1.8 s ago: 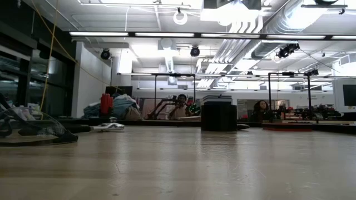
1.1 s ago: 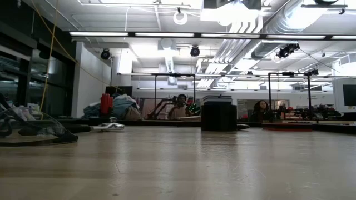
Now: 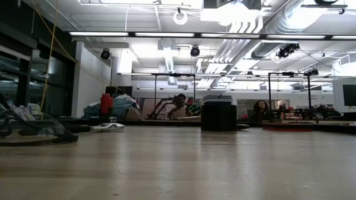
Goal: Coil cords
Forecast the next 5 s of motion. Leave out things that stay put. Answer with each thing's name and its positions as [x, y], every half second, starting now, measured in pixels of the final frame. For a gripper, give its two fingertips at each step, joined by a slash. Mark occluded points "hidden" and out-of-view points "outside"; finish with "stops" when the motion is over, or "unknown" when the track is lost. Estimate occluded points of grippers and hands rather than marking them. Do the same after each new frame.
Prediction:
spool with white cord: hidden hidden hidden hidden [156, 81] [167, 107] [179, 120] [186, 125] stops
robot's left gripper: outside outside outside outside [162, 34]/[162, 34] [174, 93]/[174, 93] [179, 110]/[180, 107] [189, 110]/[195, 95] [196, 91]/[200, 76] [163, 30]/[164, 16] [127, 39]/[127, 39]
robot's right gripper: outside outside outside outside [209, 39]/[209, 39] [235, 53]/[235, 53] [235, 51]/[235, 51] [235, 51]/[235, 51] [235, 51]/[235, 51] [247, 47]/[247, 47] [250, 40]/[250, 40]

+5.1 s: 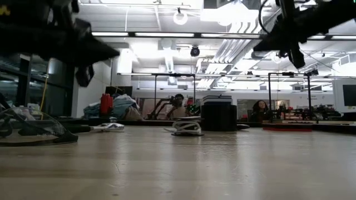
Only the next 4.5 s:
robot's left gripper: [122, 48]/[122, 48] [119, 55]/[119, 55] [109, 72]/[109, 71] [99, 67]/[99, 67] [92, 42]/[92, 42] [82, 39]/[81, 38] [79, 37]/[79, 36] [85, 41]/[85, 41] stops
robot's right gripper: [252, 47]/[252, 47] [255, 73]/[255, 73] [265, 98]/[265, 98] [270, 95]/[270, 95] [273, 50]/[273, 50] [273, 54]/[273, 54] stops

